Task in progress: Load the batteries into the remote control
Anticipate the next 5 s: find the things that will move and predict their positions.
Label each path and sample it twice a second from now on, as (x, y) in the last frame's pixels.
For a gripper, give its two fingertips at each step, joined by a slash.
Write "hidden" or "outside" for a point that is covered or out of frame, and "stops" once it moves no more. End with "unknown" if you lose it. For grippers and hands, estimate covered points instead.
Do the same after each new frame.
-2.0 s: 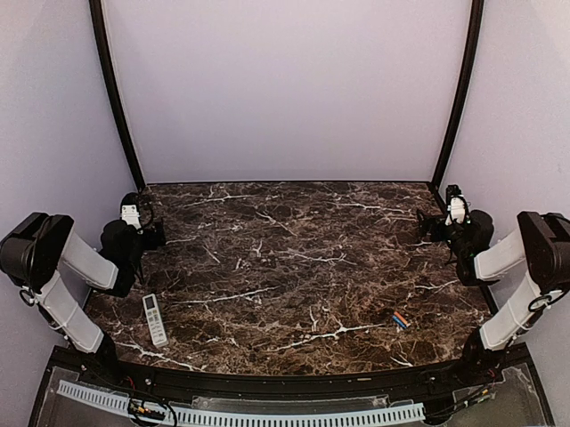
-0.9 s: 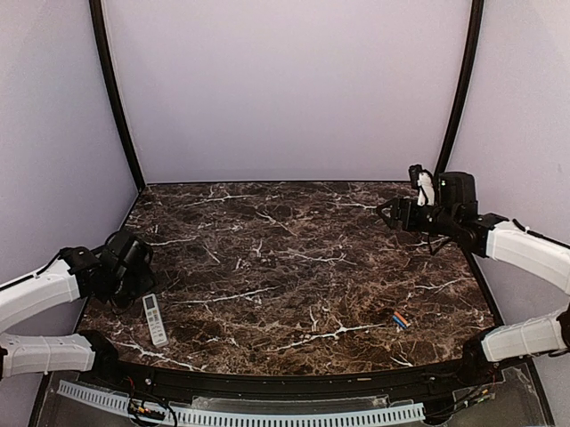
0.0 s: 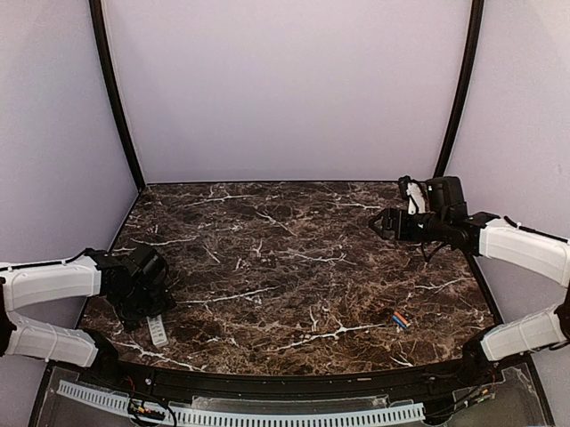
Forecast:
white remote control: (155, 319) (158, 319) (183, 258) (263, 183) (266, 169) (265, 170) (273, 168) (281, 166) (280, 168) (270, 169) (267, 167)
white battery cover: hidden hidden hidden hidden hidden hidden hidden (302, 183) (298, 185) (289, 186) (290, 184)
robot's left gripper: (140, 324)/(170, 306) (153, 316)/(163, 311) (177, 247)/(188, 241) (263, 164)/(270, 172) (266, 150)/(271, 162) (268, 156)/(272, 168) (239, 150)/(258, 179) (250, 168)/(278, 183) (259, 159)/(273, 162) (260, 162)/(266, 163) (253, 155)/(257, 155)
robot's right gripper: (370, 223)/(394, 225) (368, 217)/(393, 218) (359, 205)/(378, 201) (294, 197)/(291, 168) (265, 231)/(257, 210) (263, 222)/(257, 208) (280, 202)/(285, 187) (301, 189)/(310, 174) (284, 202)/(293, 185) (280, 212)/(303, 174) (279, 204)/(306, 160)

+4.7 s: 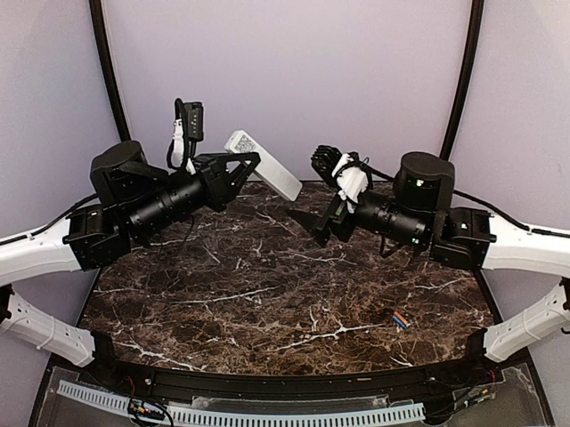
white remote control: (264, 165) (268, 168) (279, 174) (299, 210) (302, 228) (297, 232) (293, 236) (288, 238) (282, 242) (274, 237) (269, 229)
white battery cover: (286, 183) (291, 185) (304, 188) (325, 217) (329, 231) (325, 235) (322, 238) (316, 240) (308, 241) (300, 233) (296, 221)
robot's left gripper: (253, 156)/(258, 157) (256, 160)/(260, 161) (246, 163)/(261, 167) (243, 188)/(257, 239) (269, 215)/(273, 260) (276, 223)/(278, 251) (279, 229)/(281, 251) (282, 226)/(284, 253) (281, 231)/(283, 251) (261, 227)/(266, 246) (258, 221)/(265, 240)
robot's right gripper: (286, 210)/(315, 164) (273, 199)/(292, 168) (280, 200)/(287, 183) (322, 237)/(322, 219) (317, 250)/(315, 230) (311, 253)/(308, 234) (309, 253)/(306, 234) (308, 254)/(306, 234) (307, 263)/(305, 215) (304, 208)/(315, 192) (284, 218)/(289, 219)

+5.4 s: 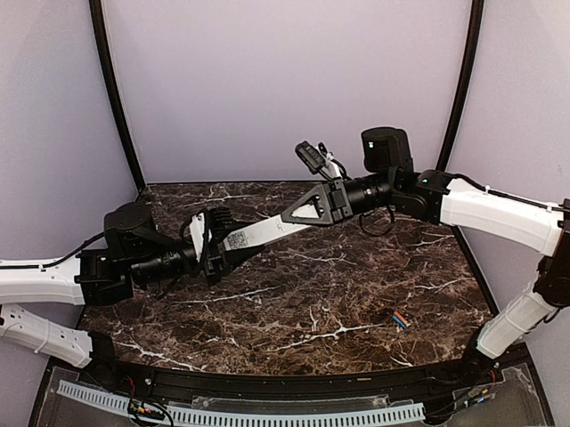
white remote control: (270, 229) (265, 228) (264, 226) (264, 226) (264, 227) (264, 227) (261, 229) (248, 232) (236, 236) (232, 234) (231, 237)
white battery cover: (297, 219) (291, 218) (290, 216) (290, 216) (289, 217) (288, 217) (293, 218) (319, 224) (344, 229) hidden (356, 271)
robot's left gripper: (257, 227)/(264, 246) (252, 226)/(259, 245) (250, 224)/(257, 242) (250, 224)/(257, 242) (250, 225)/(257, 243) (250, 226)/(258, 244) (250, 227)/(258, 244) (243, 236)/(251, 252) (223, 235)/(232, 250) (219, 234)/(229, 249) (218, 237)/(227, 252)
robot's right gripper: (282, 219)/(283, 220) (286, 225)/(287, 226) (297, 205)/(303, 206) (304, 210)/(306, 212) (305, 211)/(306, 212) (301, 218)/(302, 219) (300, 217)/(300, 218) (314, 198)/(315, 198) (349, 232)/(349, 232) (359, 266)/(361, 264) (330, 275)/(347, 260)

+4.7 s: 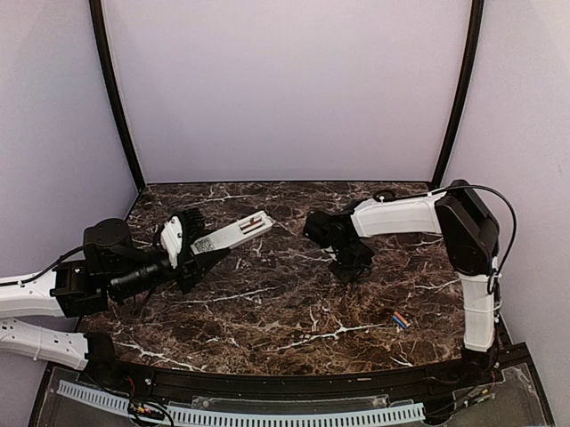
white remote control: (232, 234) (229, 240) (244, 261) (256, 278) (256, 278) (294, 322) (289, 325) stops
robot's left gripper: (219, 234)/(229, 249) (218, 241)/(226, 256) (238, 268)/(243, 286) (246, 273)/(249, 291) (246, 270)/(250, 290) (228, 236)/(247, 278) (226, 237)/(248, 276) (224, 237)/(246, 275) (223, 237)/(245, 276) (218, 248)/(240, 281) (216, 254)/(238, 282)
robot's right gripper: (352, 278)/(360, 269) (319, 245)/(336, 227) (296, 281)/(291, 229) (273, 289)/(268, 256) (273, 287)/(270, 270) (310, 330)/(309, 317) (304, 333)/(304, 320) (300, 336)/(299, 318) (295, 314)/(298, 293) (383, 281)/(395, 278) (400, 299)/(411, 298)

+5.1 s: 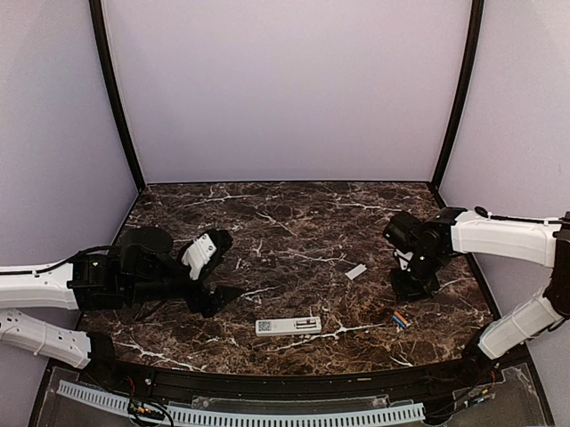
blue battery: (399, 321) (399, 321) (399, 321) (399, 322) (394, 326) (382, 329) (368, 328) (344, 306) (325, 275) (309, 259) (302, 257)
robot's left gripper: (223, 261)/(243, 292) (256, 291)/(266, 326) (266, 295)/(274, 331) (266, 295)/(273, 331) (266, 292)/(274, 329) (266, 292)/(274, 328) (265, 282)/(269, 322) (266, 282)/(268, 323) (270, 273)/(278, 297) (287, 262)/(298, 283) (296, 255)/(302, 262)
robot's right gripper: (399, 300)/(409, 299) (392, 307)/(405, 306) (393, 314)/(404, 315) (394, 320)/(404, 320) (392, 324)/(400, 323) (385, 330)/(389, 329) (367, 328)/(369, 327) (343, 307)/(345, 307) (325, 276)/(326, 274) (309, 262)/(310, 260) (301, 263)/(301, 260)

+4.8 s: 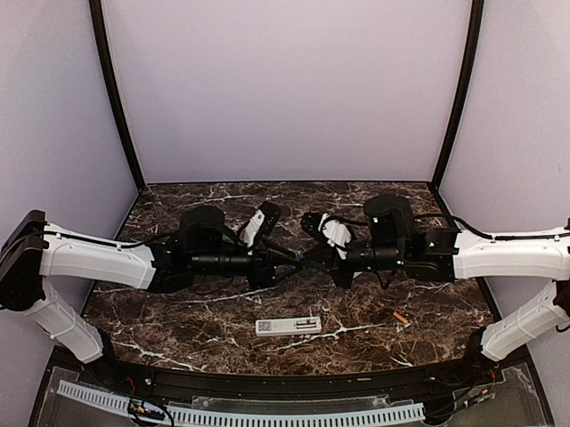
blue battery: (302, 257) hidden hidden (303, 230) (297, 183) (299, 164) (306, 167) stops
robot's left gripper: (295, 257)/(302, 267) (299, 254)/(302, 258) (301, 254)/(302, 256) (300, 242)/(302, 244) (288, 164)/(290, 166) (283, 147)/(284, 150) (296, 157)/(297, 160) (295, 154)/(296, 157) (295, 153)/(296, 156) (295, 154)/(296, 157) (296, 158)/(297, 162)
robot's right gripper: (302, 261)/(303, 259) (301, 262)/(302, 260) (300, 264)/(301, 262) (295, 268)/(313, 234) (323, 183)/(331, 178) (317, 165)/(311, 171) (313, 162)/(308, 165) (314, 164)/(311, 166) (313, 171)/(309, 172) stops

